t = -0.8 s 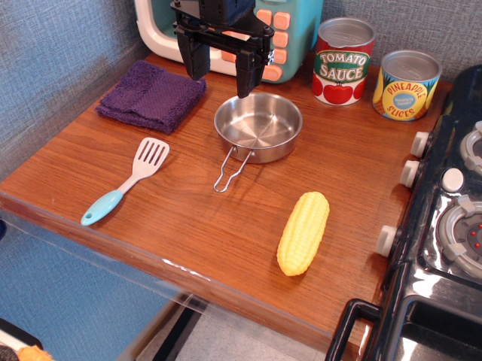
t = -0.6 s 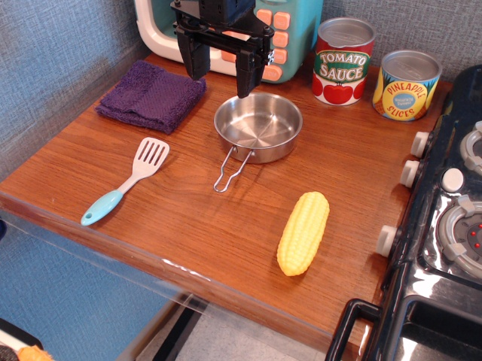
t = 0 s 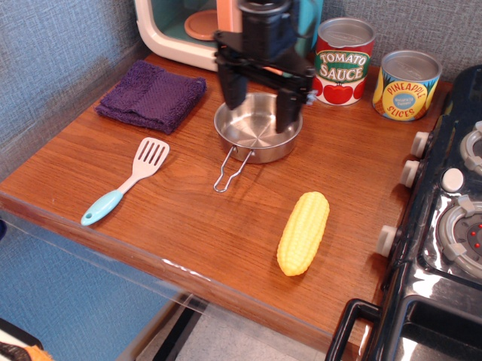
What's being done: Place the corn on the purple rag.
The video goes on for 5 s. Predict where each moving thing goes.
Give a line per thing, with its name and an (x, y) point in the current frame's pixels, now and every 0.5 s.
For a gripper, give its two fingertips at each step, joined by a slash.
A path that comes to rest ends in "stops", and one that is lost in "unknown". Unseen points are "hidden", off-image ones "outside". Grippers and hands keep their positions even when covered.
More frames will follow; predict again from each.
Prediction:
yellow corn cob: (304, 233) (304, 233) (304, 233) (304, 233) (310, 210) (306, 147) (252, 88) (202, 82) (153, 77) (156, 75) (158, 81)
black robot gripper: (233, 108)/(282, 132) (267, 162)/(323, 189) (283, 208)/(342, 236) (276, 234)/(329, 261) (287, 214)/(328, 235) (285, 152)/(326, 169) (232, 95)/(271, 105) (183, 89)/(220, 98) (135, 83)/(170, 90) (139, 82)/(172, 90) (135, 87)/(176, 95)

